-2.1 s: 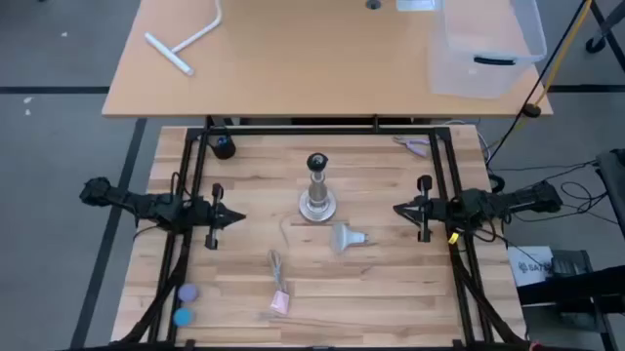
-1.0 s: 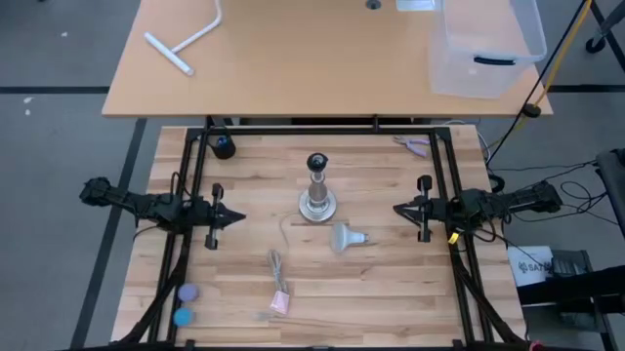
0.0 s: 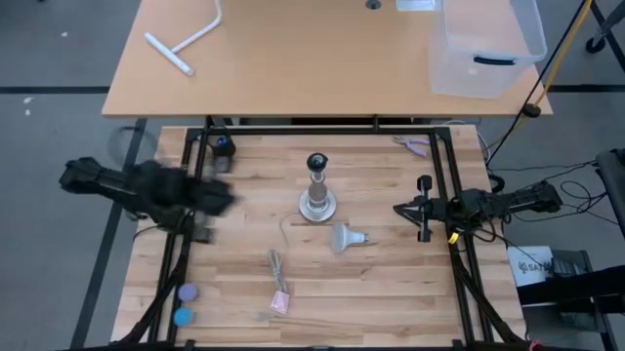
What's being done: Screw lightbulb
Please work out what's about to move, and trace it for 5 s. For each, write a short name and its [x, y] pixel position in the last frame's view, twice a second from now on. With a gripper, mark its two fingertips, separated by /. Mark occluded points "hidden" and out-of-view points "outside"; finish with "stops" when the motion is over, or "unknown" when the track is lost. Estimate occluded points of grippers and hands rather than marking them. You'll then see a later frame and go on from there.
white light bulb: [347, 238] [347, 238] [347, 238] [347, 238] [347, 238] [347, 238] [347, 238] [346, 241] [345, 244] [344, 248] [341, 252]
robot's left gripper: [243, 202]/[243, 202] [349, 221]/[349, 221] [361, 252]/[361, 262] [364, 240]/[365, 261] [360, 225]/[362, 245] [353, 225]/[355, 244] [349, 227]/[351, 243] [346, 232]/[349, 248] [344, 235]/[346, 251] [346, 235]/[347, 251] [348, 228]/[352, 246]
robot's right gripper: [393, 208]/[393, 208] [393, 208]/[393, 208] [393, 208]/[393, 208] [393, 208]/[393, 208] [393, 208]/[393, 208] [397, 201]/[397, 201] [391, 204]/[391, 204] [374, 220]/[374, 220] [366, 242]/[366, 242] [361, 254]/[360, 249] [354, 264]/[352, 245]

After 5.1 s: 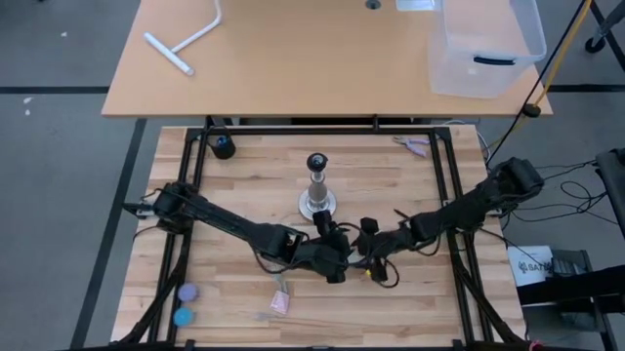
white light bulb: [340, 253] [329, 259] [323, 266] [325, 242] [329, 190] [331, 156] [332, 147] [324, 144] [316, 143] [312, 142] [311, 142]
robot's left gripper: [348, 226]/[352, 245] [343, 228]/[348, 247] [331, 227]/[339, 245] [280, 210]/[296, 228] [260, 185]/[277, 198] [274, 183]/[275, 184] [295, 174]/[295, 174] [300, 128]/[300, 128] [305, 119]/[305, 119] [314, 129]/[314, 129] [315, 129]/[315, 129]
robot's right gripper: [353, 269]/[350, 249] [344, 271]/[342, 254] [340, 267]/[339, 258] [327, 249]/[326, 238] [330, 186]/[331, 173] [323, 160]/[326, 148] [324, 156]/[326, 143] [313, 153]/[316, 141] [305, 144]/[309, 133] [304, 151]/[307, 140] [303, 153]/[306, 142]

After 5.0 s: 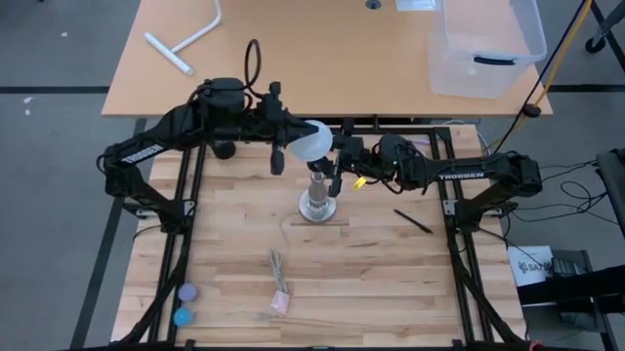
robot's left gripper: [315, 128]/[315, 128] [317, 129]/[317, 129] [322, 131]/[322, 131] [323, 131]/[323, 131] [322, 132]/[322, 132] [323, 130]/[323, 130] [328, 131]/[328, 131] stops
robot's right gripper: [303, 153]/[306, 142] [303, 153]/[306, 142] [303, 155]/[306, 143] [313, 159]/[318, 142] [316, 167]/[320, 148] [322, 170]/[325, 151] [323, 176]/[326, 157] [324, 178]/[328, 159] [338, 176]/[343, 153] [334, 144]/[334, 143] [329, 136]/[329, 136]

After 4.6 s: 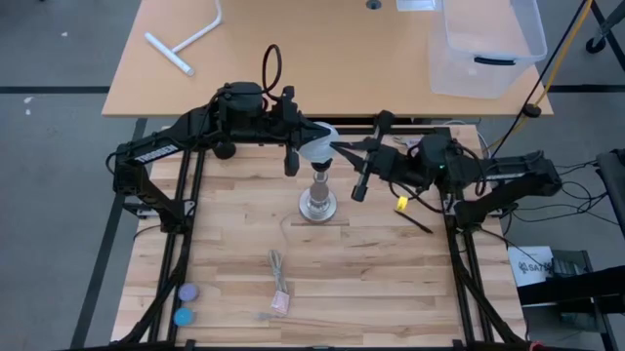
robot's right gripper: [330, 142]/[330, 142] [330, 136]/[330, 136] [332, 135]/[332, 135] [332, 136]/[332, 136] [332, 136]/[332, 136] [333, 135]/[333, 135] [337, 155]/[338, 152] [341, 177]/[345, 165] [328, 171]/[335, 158] [317, 163]/[328, 143] [314, 156]/[321, 138]

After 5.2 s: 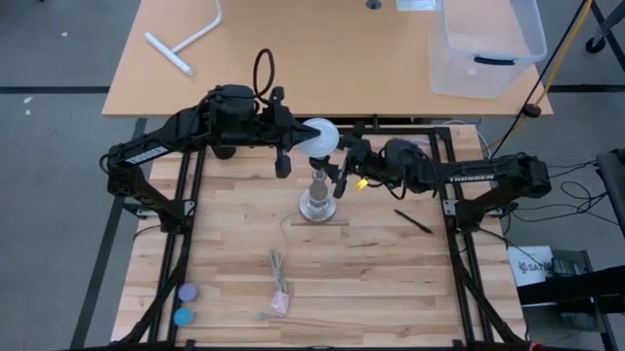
robot's right gripper: [310, 157]/[316, 139] [311, 153]/[315, 142] [313, 153]/[319, 143] [315, 154]/[321, 143] [314, 154]/[320, 143] [312, 161]/[319, 146] [313, 165]/[320, 148] [318, 167]/[324, 150] [326, 174]/[331, 156] [328, 169]/[334, 150] [336, 176]/[341, 157]

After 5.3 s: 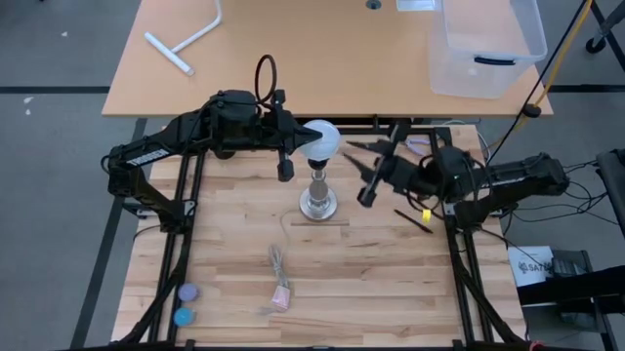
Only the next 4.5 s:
robot's right gripper: [343, 149]/[347, 141] [342, 129]/[342, 129] [338, 134]/[338, 134] [337, 144]/[337, 144] [348, 129]/[348, 129] [343, 124]/[343, 124] [340, 125]/[340, 125] stops

